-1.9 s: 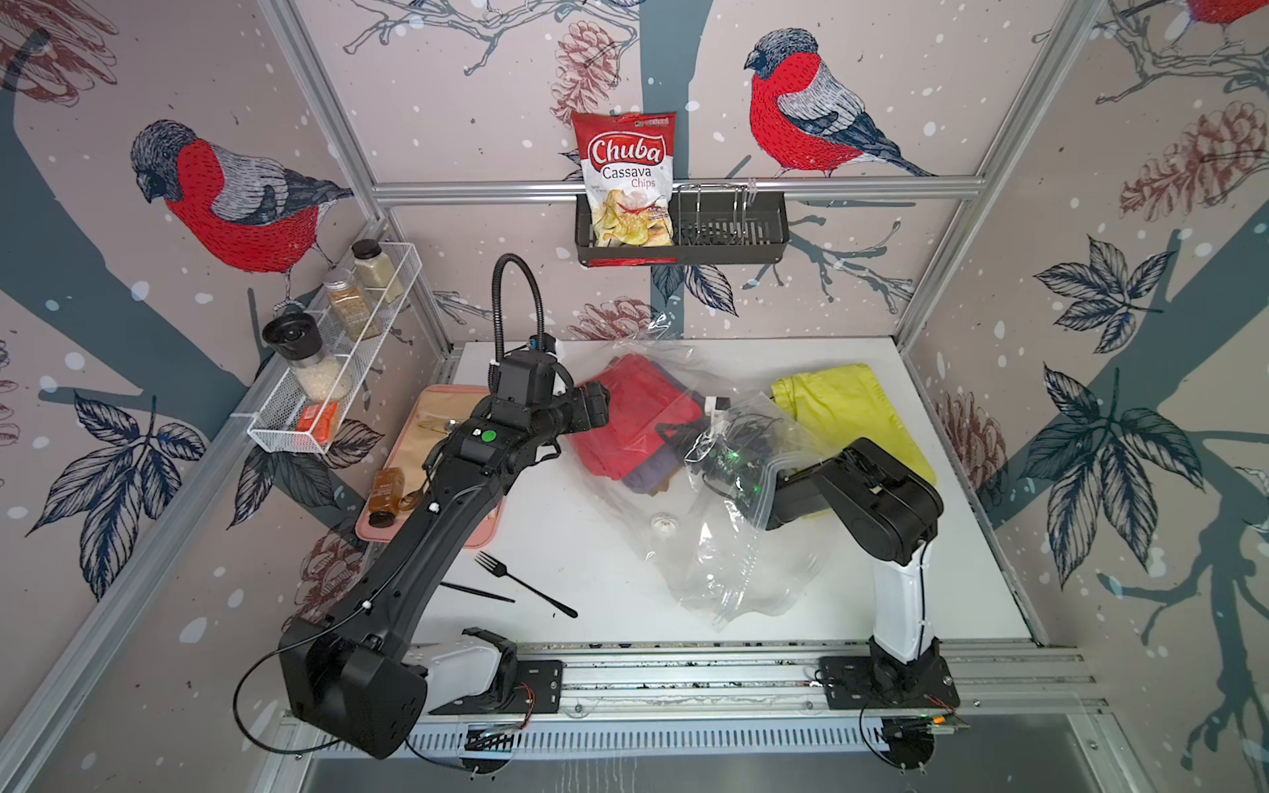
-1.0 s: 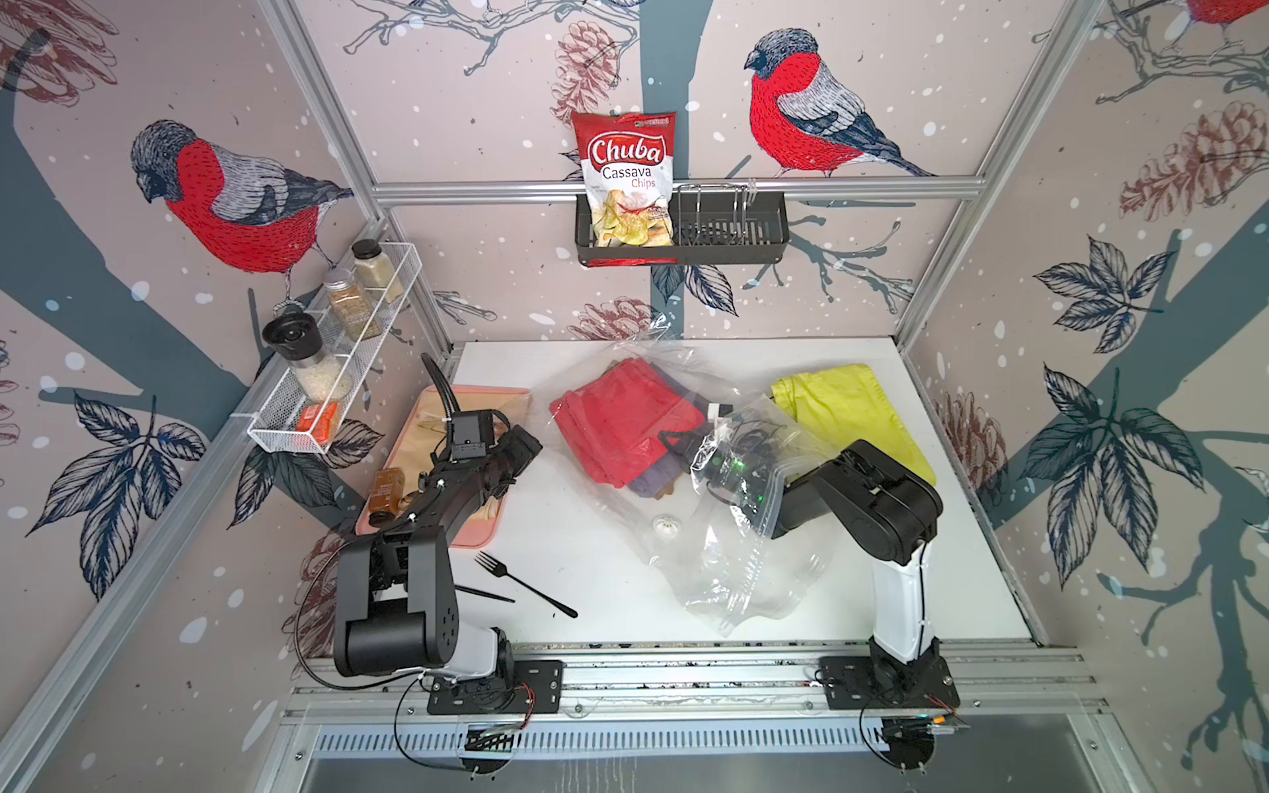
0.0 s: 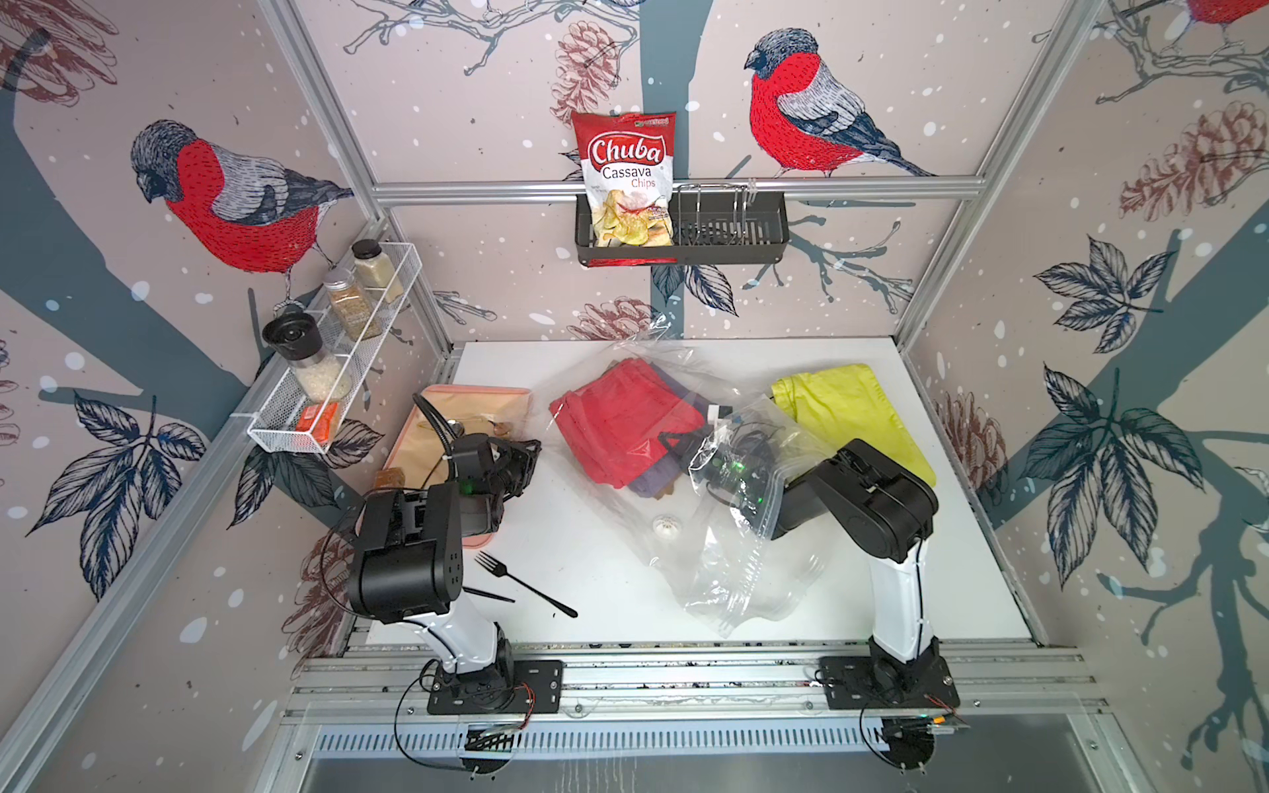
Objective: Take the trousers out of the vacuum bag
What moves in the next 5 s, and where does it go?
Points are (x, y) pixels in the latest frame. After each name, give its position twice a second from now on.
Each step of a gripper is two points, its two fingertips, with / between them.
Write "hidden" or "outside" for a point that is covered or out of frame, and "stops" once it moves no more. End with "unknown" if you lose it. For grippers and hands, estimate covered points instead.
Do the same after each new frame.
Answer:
red trousers: (629, 422) (632, 428) (636, 434) (655, 460) (677, 486) (698, 505) (717, 520) (728, 529) stops
robot's left gripper: (537, 451)/(539, 443) (537, 438)/(538, 438) (533, 438)/(534, 438) (533, 439)/(533, 439) (531, 439)/(531, 439) (530, 438)/(530, 438) (526, 432)/(527, 432) (526, 430)/(527, 429) (536, 407)/(559, 380) (608, 422)/(639, 407) (651, 445)/(684, 435)
robot's right gripper: (658, 437)/(659, 438) (660, 432)/(660, 434) (668, 441)/(669, 442) (691, 463)/(691, 464) (715, 499)/(716, 500) (742, 524)/(743, 526) (767, 544)/(769, 546) (783, 549)/(786, 551) (772, 541)/(784, 551) (767, 533)/(781, 546) (758, 539)/(773, 554)

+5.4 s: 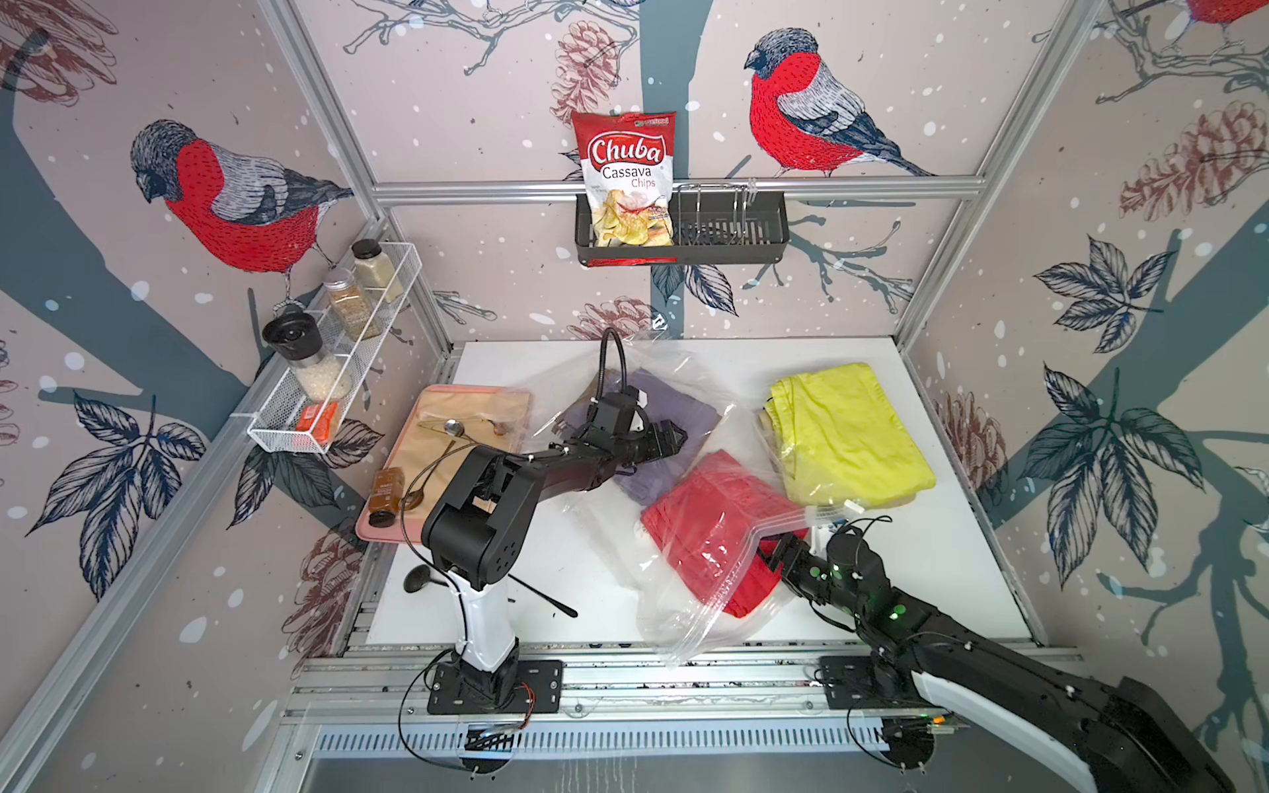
red trousers: (724, 531) (706, 524) (693, 517) (702, 520) (737, 538) (778, 532) (804, 507) (815, 470) (857, 423) (857, 396) (884, 349)
purple trousers: (640, 434) (631, 428) (621, 422) (614, 420) stops
clear plastic vacuum bag: (672, 490) (658, 483) (645, 477) (641, 474) (643, 476) (648, 477) (649, 472) stops
robot's left gripper: (654, 447)/(685, 437) (632, 437)/(659, 425) (621, 433)/(649, 422) (615, 430)/(642, 418) (614, 429)/(641, 417) (610, 417)/(643, 404) (657, 428)/(692, 429) (690, 469)/(718, 481) (704, 493)/(730, 508) (744, 488)/(768, 503) (744, 477)/(770, 490)
robot's right gripper: (749, 539)/(766, 556) (736, 541)/(748, 552) (718, 529)/(724, 533) (731, 525)/(734, 527) (768, 542)/(771, 544) (805, 532)/(808, 535) (818, 497)/(822, 500) (833, 444)/(837, 446) (867, 395)/(871, 396) (860, 365)/(865, 367) (899, 312)/(902, 315)

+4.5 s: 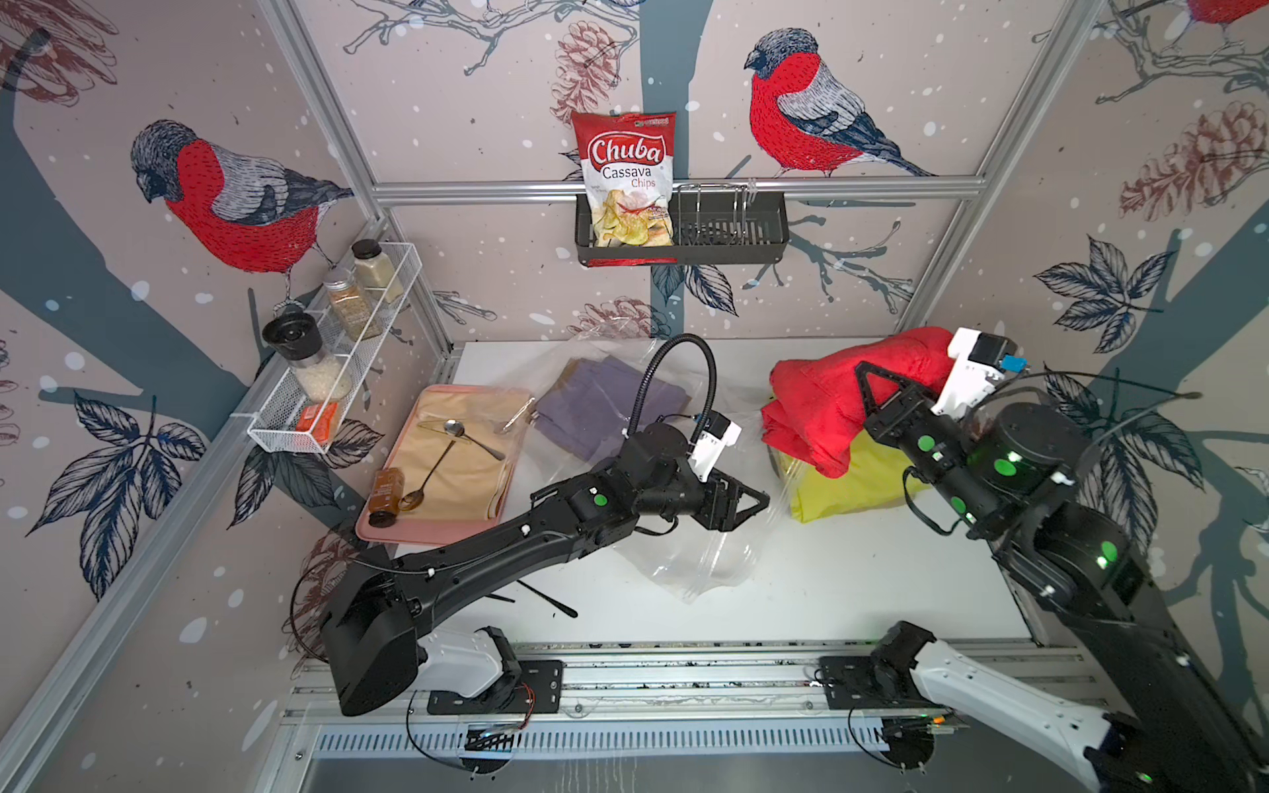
red trousers: (857, 397) (884, 349) (878, 323) (862, 336) (851, 351) (847, 383) (839, 418) (843, 421) (844, 422) (844, 424) (847, 434)
robot's left gripper: (744, 488)/(768, 503) (744, 477)/(770, 490) (705, 540)/(730, 552) (702, 523)/(726, 531) (700, 515)/(724, 522) (702, 518)/(725, 525) (711, 502)/(739, 509) (785, 475)/(821, 475) (809, 470)/(840, 469) (829, 468)/(842, 467) (821, 462)/(823, 462)
robot's right gripper: (860, 365)/(865, 367) (899, 312)/(902, 315) (897, 290)/(899, 293) (879, 302)/(880, 305) (865, 324)/(867, 327) (866, 361)/(867, 364) (870, 409)/(871, 412) (872, 415)/(872, 418) (871, 417)/(871, 421) (868, 424)/(869, 428) (861, 439)/(862, 442)

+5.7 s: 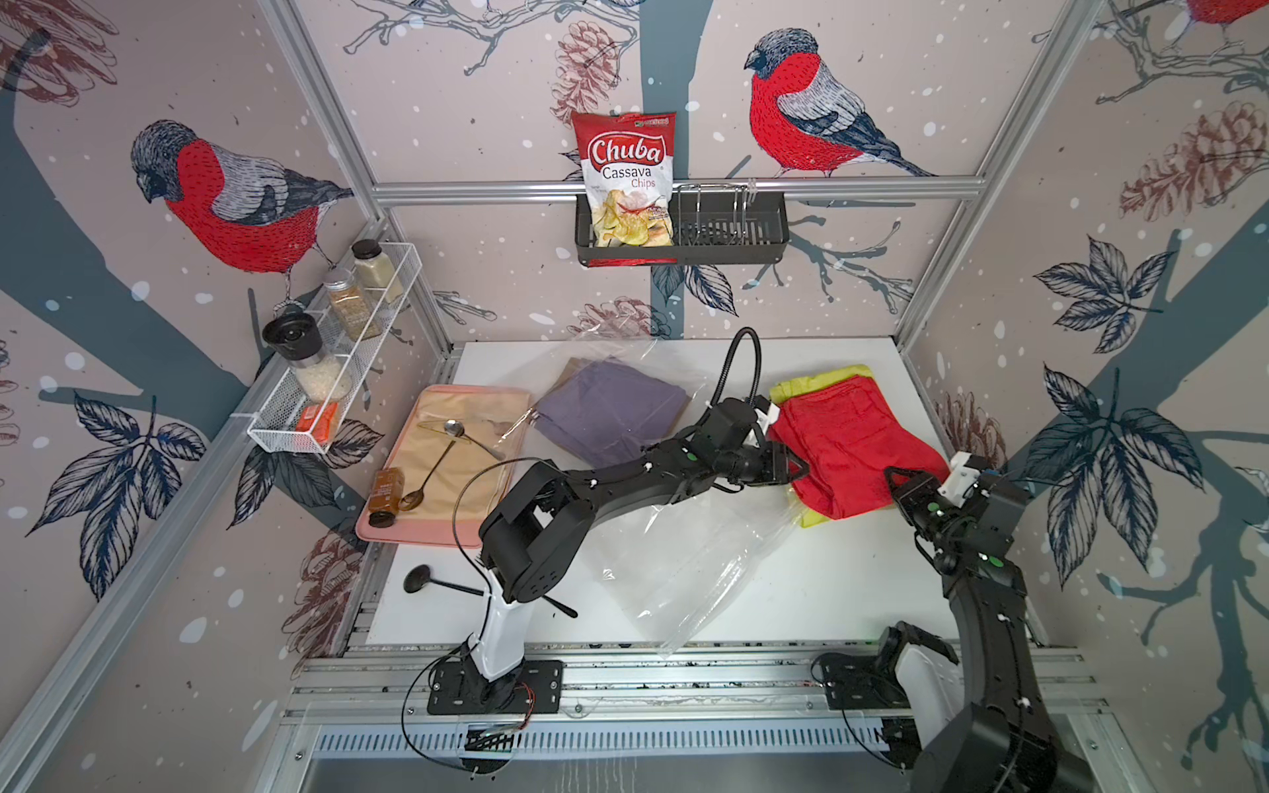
robot's left gripper: (793, 472)/(810, 470) (780, 437)/(807, 435) (791, 425)/(816, 424) (793, 414)/(817, 412) (800, 405)/(823, 401) (763, 384)/(802, 381) (670, 447)/(711, 444) (622, 462)/(662, 454) (621, 462)/(661, 453) (617, 461)/(657, 452) (594, 466)/(634, 454)
robot's right gripper: (887, 469)/(893, 479) (925, 461)/(945, 498) (926, 436)/(945, 467) (863, 454)/(884, 478) (863, 443)/(880, 469) (866, 421)/(887, 445) (797, 471)/(817, 488) (777, 514)/(796, 533) (763, 517)/(775, 531) (746, 526)/(747, 527) (673, 521)/(674, 522)

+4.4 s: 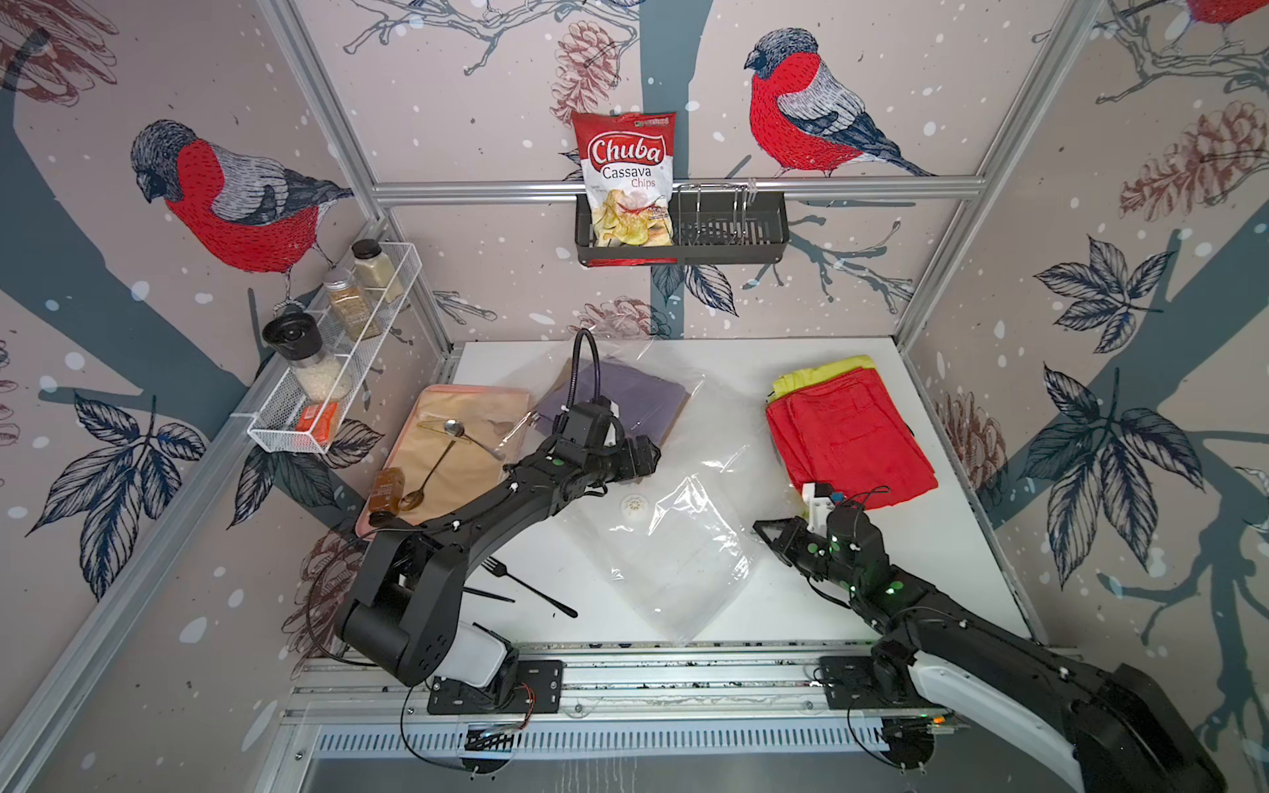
robot's left gripper: (619, 463)/(659, 454) (601, 463)/(641, 452) (579, 449)/(621, 438) (626, 480)/(671, 493) (643, 492)/(691, 513) (681, 515)/(731, 546) (686, 537)/(735, 570) (679, 536)/(718, 558) (686, 509)/(687, 509) (694, 484)/(696, 485) (683, 460)/(684, 460)
robot's right gripper: (754, 525)/(755, 526) (688, 523)/(689, 524) (653, 517)/(654, 517) (690, 484)/(692, 485) (719, 478)/(736, 489) (755, 491)/(779, 504) (790, 488)/(821, 503) (795, 495)/(825, 510) (780, 522)/(795, 525) (725, 544)/(736, 541) (680, 538)/(690, 535)

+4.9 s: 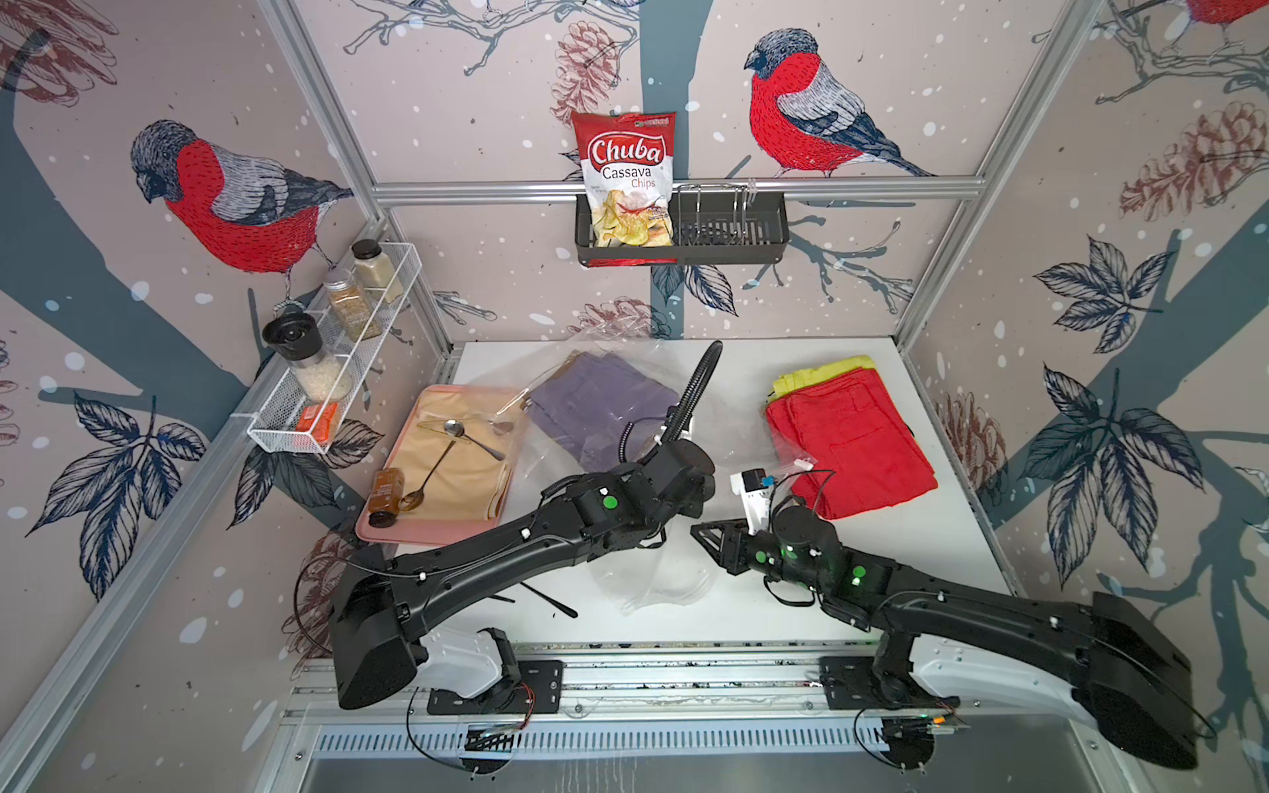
purple trousers: (605, 414) (605, 414) (605, 414) (605, 414) (605, 414) (605, 414) (605, 414) (605, 414) (608, 418) (623, 436) (654, 466)
robot's left gripper: (687, 468)/(688, 468) (678, 444)/(679, 444) (673, 445)/(675, 445) (684, 446)/(685, 446) (683, 445)/(684, 445) (684, 445)/(685, 446) (684, 446)/(685, 446) (684, 446)/(685, 446) (681, 440)/(682, 441) (670, 422)/(671, 422) (672, 421)/(673, 421)
robot's right gripper: (691, 530)/(701, 528) (663, 533)/(674, 532) (651, 481)/(661, 486) (638, 453)/(648, 464) (631, 440)/(638, 450) (631, 440)/(639, 450) (628, 433)/(636, 444) (619, 430)/(627, 440) (626, 426)/(628, 429) (639, 438)/(641, 439) (676, 461)/(679, 462)

